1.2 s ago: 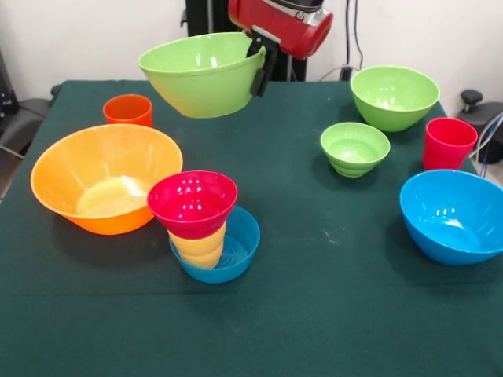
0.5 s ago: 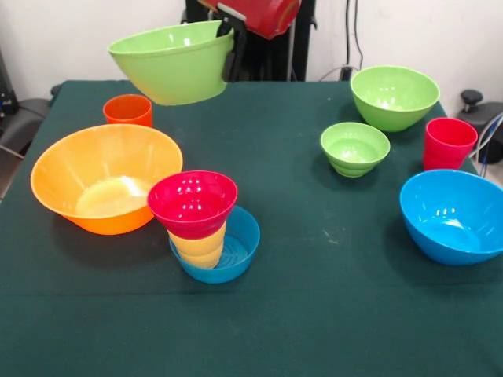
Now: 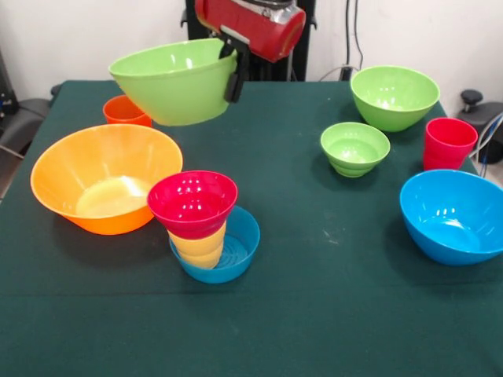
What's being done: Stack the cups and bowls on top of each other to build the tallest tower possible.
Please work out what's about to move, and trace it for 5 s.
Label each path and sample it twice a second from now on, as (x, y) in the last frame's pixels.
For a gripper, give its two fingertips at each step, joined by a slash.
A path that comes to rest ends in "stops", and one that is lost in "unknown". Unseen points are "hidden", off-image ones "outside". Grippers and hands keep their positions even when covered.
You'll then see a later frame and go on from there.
large green bowl: (173, 82) (196, 117) (207, 150) (198, 154) (193, 144) (188, 140) (178, 145) (177, 154) (181, 160) (181, 152) (178, 163)
small crimson bowl: (193, 204) (193, 204) (193, 204) (193, 204) (193, 204) (193, 204) (193, 204) (193, 204) (192, 202) (190, 192) (189, 200)
gripper: (225, 96)/(225, 96) (250, 129)/(250, 129) (264, 173)/(264, 173) (250, 181)/(250, 181) (248, 167)/(248, 167) (242, 167)/(242, 167) (229, 169)/(229, 169) (229, 181)/(229, 181) (233, 185)/(233, 185) (230, 177)/(230, 177) (228, 186)/(228, 186)

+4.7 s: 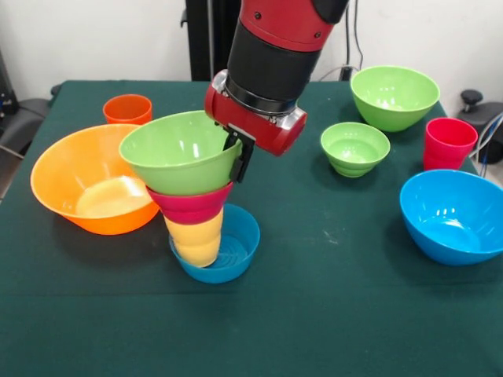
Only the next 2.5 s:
large green bowl: (181, 154) (177, 169) (179, 173) stops
small crimson bowl: (189, 194) (189, 203) stops
gripper: (230, 178)/(230, 178) (228, 191)/(228, 191) (227, 194)/(227, 194) (241, 205)/(211, 188) (244, 206)/(214, 189) (249, 204)/(218, 187)

